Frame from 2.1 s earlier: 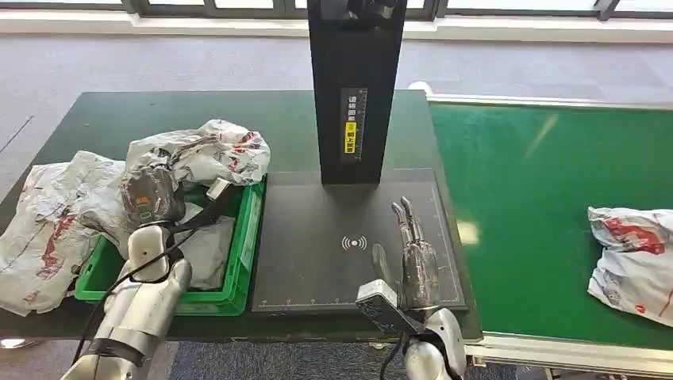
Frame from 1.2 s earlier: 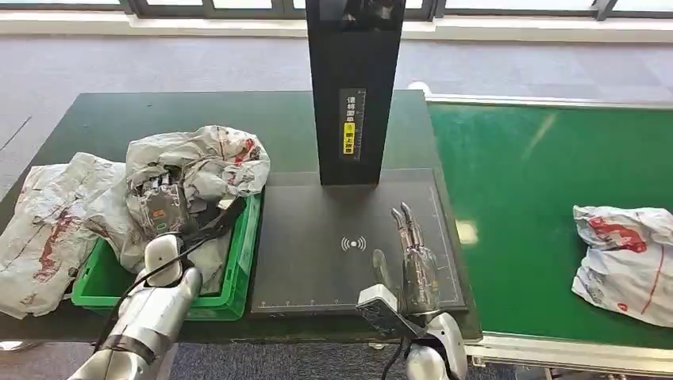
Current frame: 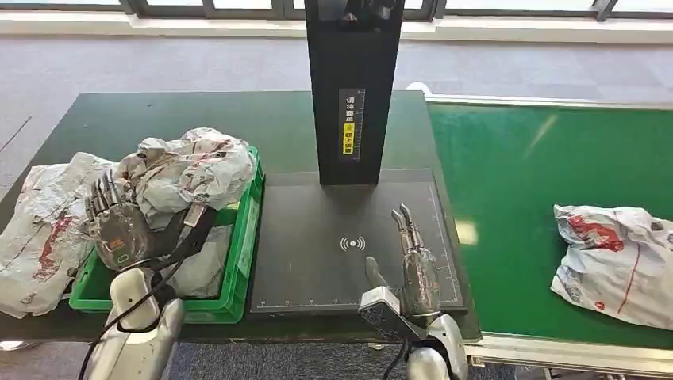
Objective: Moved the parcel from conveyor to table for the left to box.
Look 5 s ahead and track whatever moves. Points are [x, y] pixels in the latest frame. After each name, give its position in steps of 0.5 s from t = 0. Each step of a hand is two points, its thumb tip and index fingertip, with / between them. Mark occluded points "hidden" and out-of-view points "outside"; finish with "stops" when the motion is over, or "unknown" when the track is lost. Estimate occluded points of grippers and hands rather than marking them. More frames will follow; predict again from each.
white parcel with red print: [623, 265] [614, 265] [607, 264] [599, 263] [592, 263] [585, 263] [579, 263] [571, 263] [564, 263] [556, 263] [547, 263]
large crumpled white parcel: [183, 176] [174, 180] [153, 162] [154, 134] [157, 128] stops
left robot hand: [178, 215]/[110, 170] [150, 199]/[62, 162] [119, 171]/[22, 141] [106, 120]/[9, 88] [100, 107]/[0, 75] [86, 141]/[12, 98] [62, 196]/[33, 145] [183, 223]/[220, 190] [259, 258]/[266, 225] [315, 304]/[309, 265] [322, 311]/[313, 273]
right robot hand: [370, 257]/[393, 211] [373, 255]/[394, 210] [371, 253]/[391, 207] [366, 250]/[386, 204] [366, 250]/[385, 204] [367, 250]/[387, 205] [370, 251]/[391, 207] [382, 257]/[406, 213] [405, 257]/[433, 215] [468, 258]/[498, 218] [546, 265]/[573, 221]

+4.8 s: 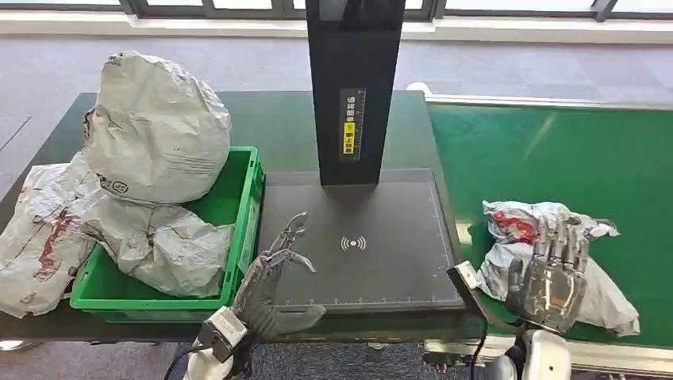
white parcel with red print: [551, 263] [542, 261] [528, 257] [506, 252] [490, 249] [487, 246] [462, 248] [418, 255] [389, 257] [383, 254] [380, 253]
left robot hand: [324, 310]/[314, 271] [321, 312]/[312, 275] [322, 310]/[314, 274] [324, 305]/[317, 269] [326, 303]/[318, 268] [319, 287]/[313, 262] [308, 279]/[303, 256] [299, 283]/[292, 252] [267, 282]/[272, 244] [201, 275]/[240, 228] [181, 273]/[232, 224]
right robot hand: [516, 259]/[543, 218] [572, 275]/[600, 233] [562, 285]/[591, 245] [495, 284]/[524, 239] [475, 286]/[498, 237] [470, 288]/[490, 237] [458, 282]/[477, 235] [440, 272]/[458, 231] [425, 265]/[443, 227] [415, 264]/[433, 226] [406, 263]/[429, 214]

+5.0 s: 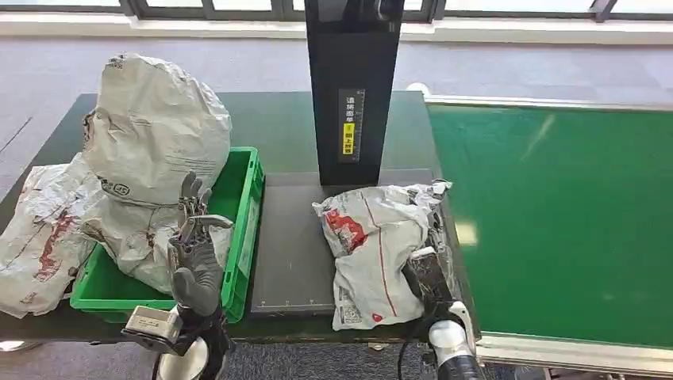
left robot hand: [181, 273]/[232, 224] [183, 271]/[234, 222] [187, 270]/[238, 222] [212, 269]/[256, 225] [260, 266]/[288, 230] [236, 245]/[256, 212] [199, 219]/[216, 206] [196, 208]/[211, 209] [207, 215]/[210, 210] [180, 245]/[212, 209] [233, 254]/[258, 208]
right robot hand: [406, 263]/[429, 214] [413, 271]/[430, 209] [427, 237]/[452, 194] [437, 249]/[463, 201] [434, 257]/[468, 202] [414, 254]/[462, 195] [408, 246]/[459, 190] [410, 243]/[461, 190] [410, 243]/[460, 190] [411, 245]/[461, 192] [414, 247]/[464, 194]

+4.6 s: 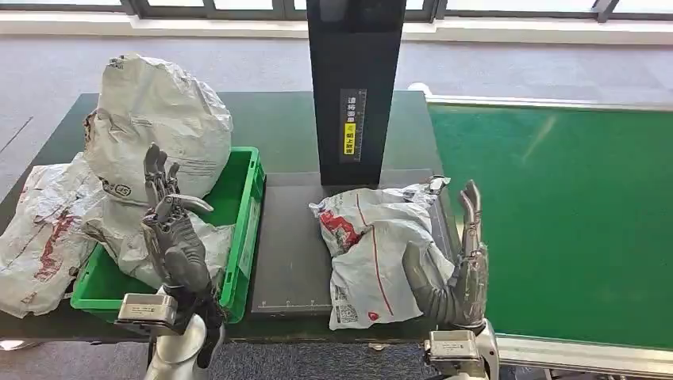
white parcel with red print: [383, 253] [383, 253] [383, 253] [386, 253] [389, 254] [391, 255] [376, 247] [326, 232] [268, 204] [198, 192] [151, 185]
left robot hand: [172, 252]/[212, 209] [248, 254]/[269, 208] [324, 256]/[326, 208] [350, 263]/[360, 210] [369, 270]/[379, 220] [380, 278]/[383, 240] [362, 251]/[357, 222] [327, 234]/[314, 200] [256, 208]/[224, 176] [180, 182]/[135, 162] [143, 175]/[106, 155]
right robot hand: [411, 246]/[462, 192] [414, 247]/[465, 194] [417, 249]/[468, 196] [417, 248]/[468, 192] [416, 247]/[466, 189] [412, 245]/[462, 188] [413, 249]/[464, 194] [415, 248]/[466, 194] [424, 245]/[476, 194] [421, 247]/[473, 197] [419, 251]/[469, 199]

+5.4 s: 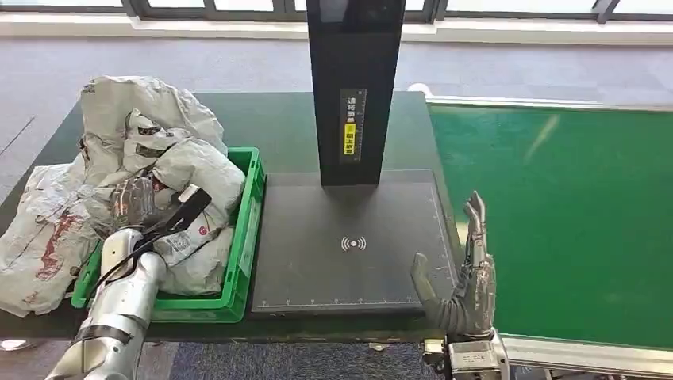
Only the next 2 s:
left robot hand: [178, 199]/[147, 174] [149, 191]/[91, 154] [144, 215]/[123, 174] [155, 239]/[199, 211] [167, 250]/[219, 219]

